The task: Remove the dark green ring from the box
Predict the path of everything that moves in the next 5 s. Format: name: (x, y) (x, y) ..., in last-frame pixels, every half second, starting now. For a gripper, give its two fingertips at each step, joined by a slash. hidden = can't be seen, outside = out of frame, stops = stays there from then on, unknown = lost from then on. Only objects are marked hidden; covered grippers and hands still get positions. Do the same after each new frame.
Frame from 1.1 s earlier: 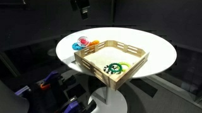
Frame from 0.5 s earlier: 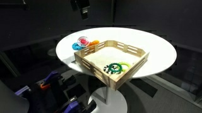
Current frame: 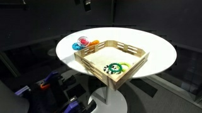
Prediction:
dark green ring: (115, 67) (115, 67) (115, 67) (115, 67) (115, 67) (115, 67) (115, 67) (115, 67) (115, 67) (116, 64) (115, 61)
gripper: (88, 12)/(79, 6) (100, 14)/(92, 9) (114, 32)/(105, 25) (121, 47)/(111, 39) (123, 47)/(113, 40) (118, 54)/(109, 46) (117, 62)/(108, 53) (116, 66)/(108, 56) (115, 67)/(108, 58) (114, 65)/(111, 61) (113, 61)/(112, 60)

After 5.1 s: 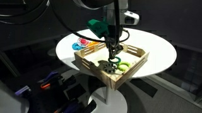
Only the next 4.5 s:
dark green ring: (114, 60) (108, 50) (100, 41) (90, 36) (85, 36) (83, 43) (81, 49) (80, 51) stops
gripper: (112, 59)/(111, 58) (106, 51)/(105, 50) (97, 40)/(96, 40) (88, 36)/(87, 35) (83, 36)/(82, 35) (81, 45)/(80, 44) (83, 48)/(78, 45) (86, 45)/(78, 40) (91, 37)/(83, 34) (89, 25)/(81, 23)

